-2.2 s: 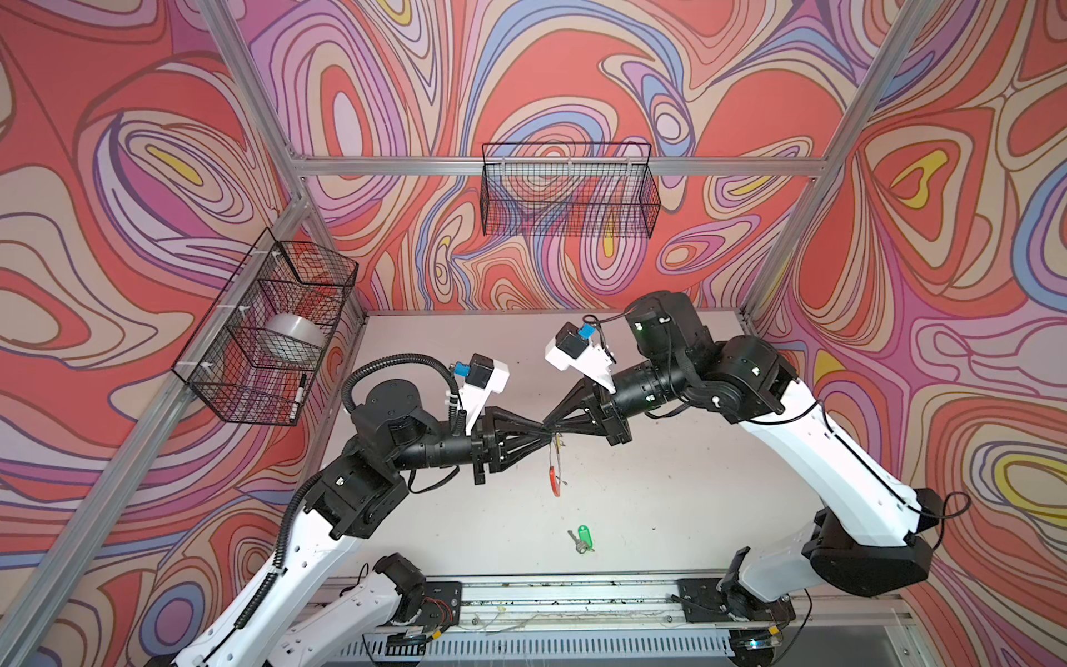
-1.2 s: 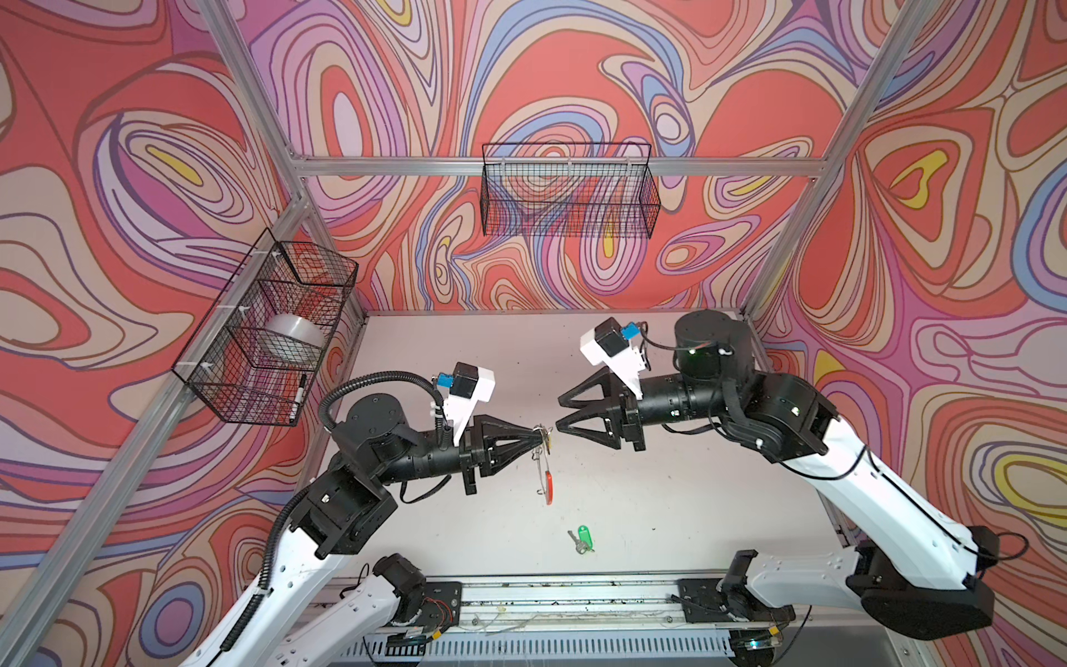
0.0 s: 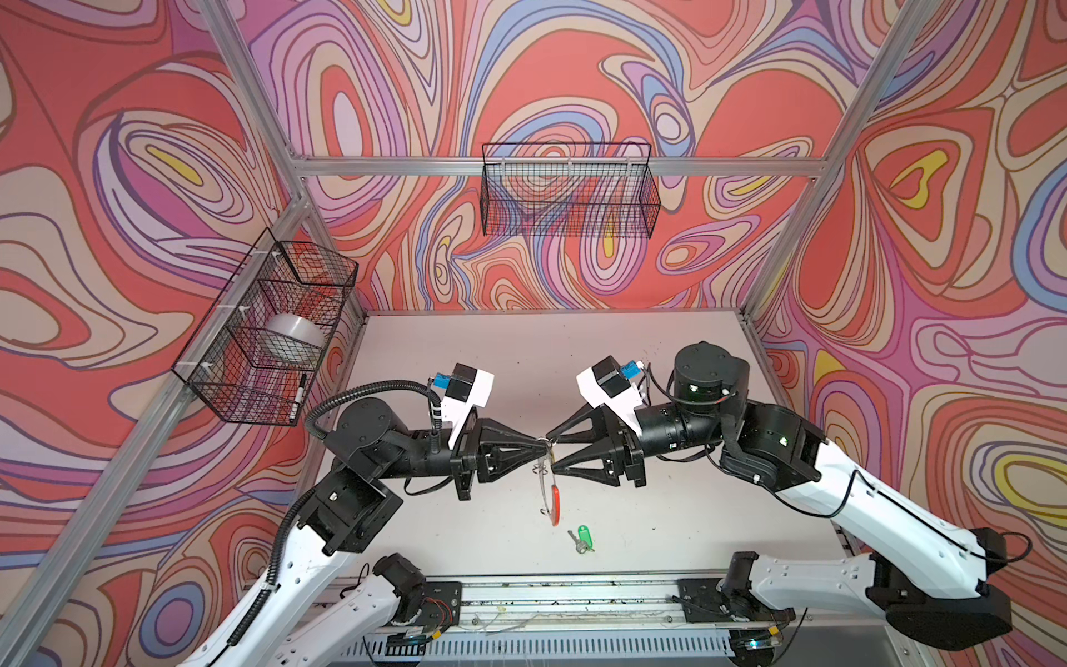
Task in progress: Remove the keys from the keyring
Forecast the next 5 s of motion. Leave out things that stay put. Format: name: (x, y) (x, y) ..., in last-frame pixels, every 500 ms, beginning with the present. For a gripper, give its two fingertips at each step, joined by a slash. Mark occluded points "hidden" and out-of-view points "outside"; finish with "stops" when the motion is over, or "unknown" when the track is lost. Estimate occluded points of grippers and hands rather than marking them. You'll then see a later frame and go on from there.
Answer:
large metal keyring with red grip: (549, 485) (544, 467) (542, 497) (543, 501) (545, 495) (545, 489) (537, 481) (503, 465) (503, 463) (506, 466) (510, 469)
robot's left gripper: (544, 447)/(544, 449) (542, 448)/(542, 450) (545, 458)/(545, 459) (548, 459)/(548, 460) (548, 460)/(548, 461) (548, 458)/(548, 459) (541, 444)/(541, 445) (534, 429)/(535, 430) (533, 429)/(534, 430) stops
robot's right gripper: (552, 467)/(548, 441) (545, 462)/(544, 439) (563, 451)/(564, 430) (561, 474)/(559, 454) (558, 473)/(557, 456) (558, 462)/(558, 462) (548, 451)/(548, 451) (528, 445)/(528, 445) (532, 444)/(532, 443) (531, 452)/(534, 438) (547, 433)/(554, 409)

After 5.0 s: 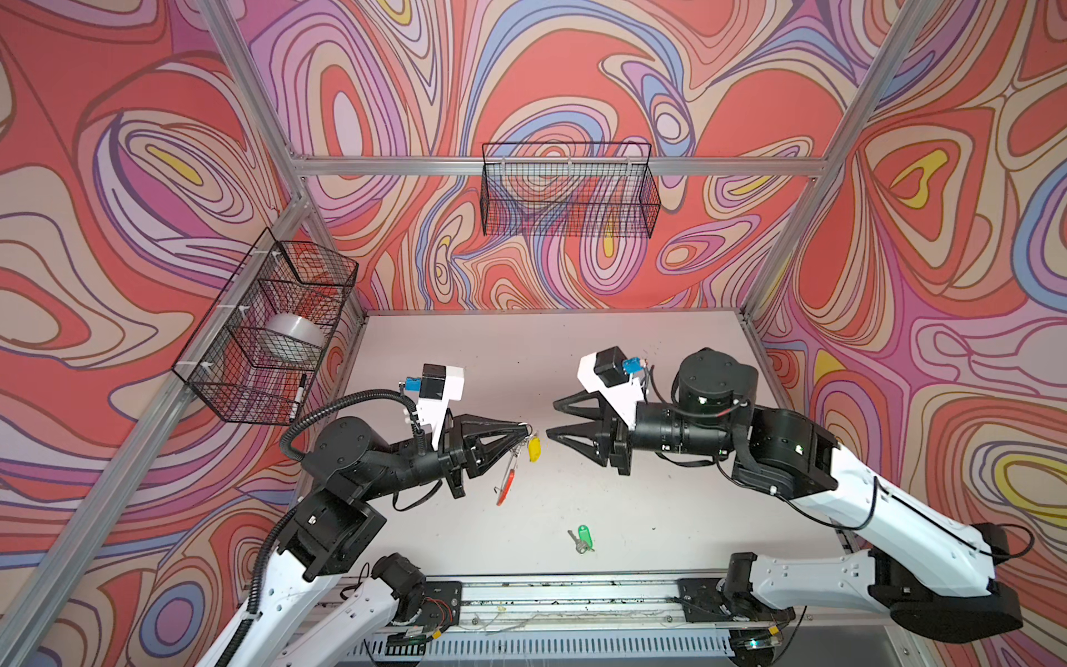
large metal keyring with red grip: (510, 469) (509, 462) (504, 460) (509, 465) (512, 462) (518, 449) (533, 486) (535, 481) (533, 471) stops
key with yellow tag: (533, 447) (527, 440) (523, 437) (527, 439) (523, 444) (544, 440) (558, 463) (555, 466) (549, 463) (540, 459) (529, 452)
robot's left gripper: (525, 428)/(525, 429) (520, 420)/(521, 421) (519, 417)/(519, 418) (519, 418)/(519, 419) (519, 417)/(519, 418) (513, 428)/(520, 446) (531, 440)/(535, 452) (540, 443)/(542, 453) (542, 443)/(542, 444) (529, 429)/(530, 430) (524, 418)/(524, 419)
robot's right gripper: (547, 433)/(554, 409) (530, 441)/(528, 422) (525, 435)/(524, 420) (519, 430)/(519, 424) (521, 427)/(521, 427) (535, 424)/(535, 424) (550, 450)/(550, 450) (549, 452)/(549, 452) (548, 451)/(548, 451) (537, 443)/(537, 442) (527, 447)/(528, 436)

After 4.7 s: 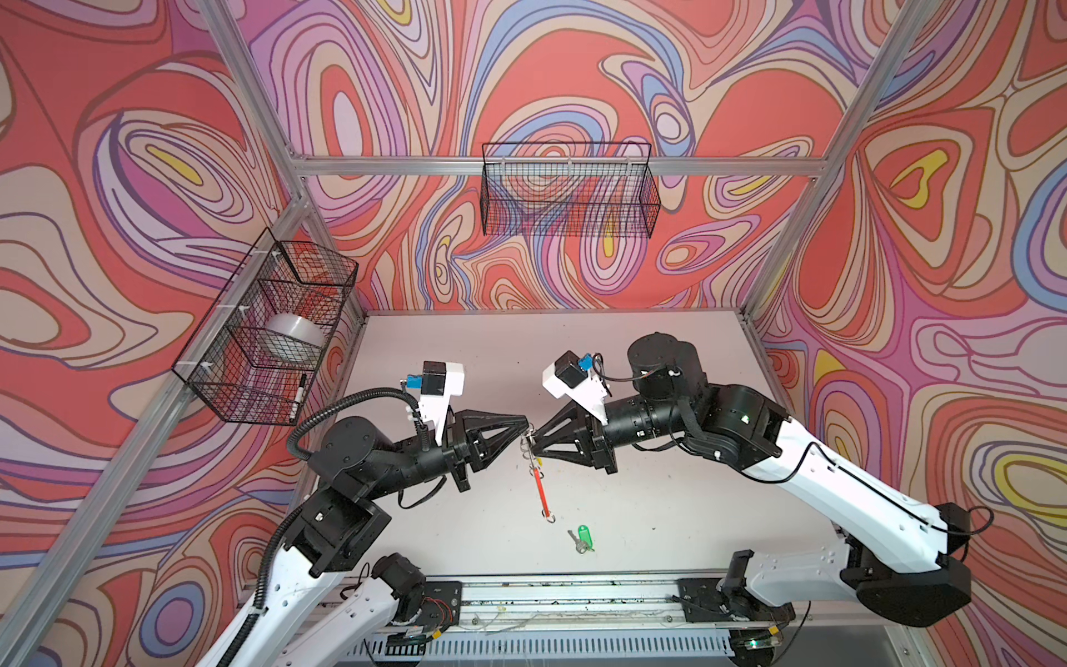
large metal keyring with red grip: (537, 477) (523, 472) (514, 466) (518, 459) (525, 471) (529, 492) (534, 491) (535, 482) stops
key with yellow tag: (535, 455) (525, 450) (510, 466) (550, 447) (592, 496) (600, 511) stops
robot's left gripper: (525, 421)/(526, 421) (523, 417)/(524, 418) (516, 411)/(516, 412) (514, 414)/(514, 415) (514, 446)/(514, 447) (514, 456)/(514, 456) (523, 450)/(524, 450) (488, 419)/(527, 414) (410, 376)/(458, 373) (408, 408)/(449, 407) (401, 405)/(442, 401)
robot's right gripper: (533, 450)/(534, 441) (524, 440)/(525, 437) (505, 455)/(505, 454) (555, 433)/(555, 433) (589, 496)/(589, 496) (574, 478)/(606, 469) (577, 452)/(611, 442) (585, 429)/(624, 420) (615, 385)/(661, 383) (641, 371)/(689, 375) (641, 356)/(688, 360)

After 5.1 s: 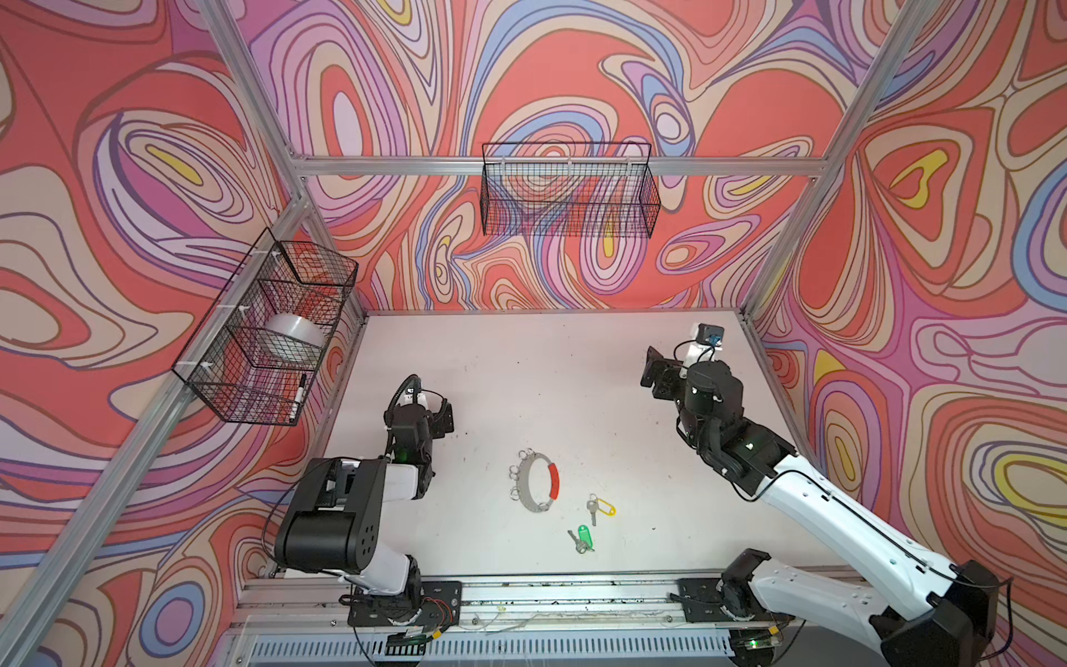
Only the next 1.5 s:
robot's right gripper: (649, 349)/(695, 356) (698, 371)/(742, 382) (681, 391)/(719, 398) (679, 385)/(717, 391)

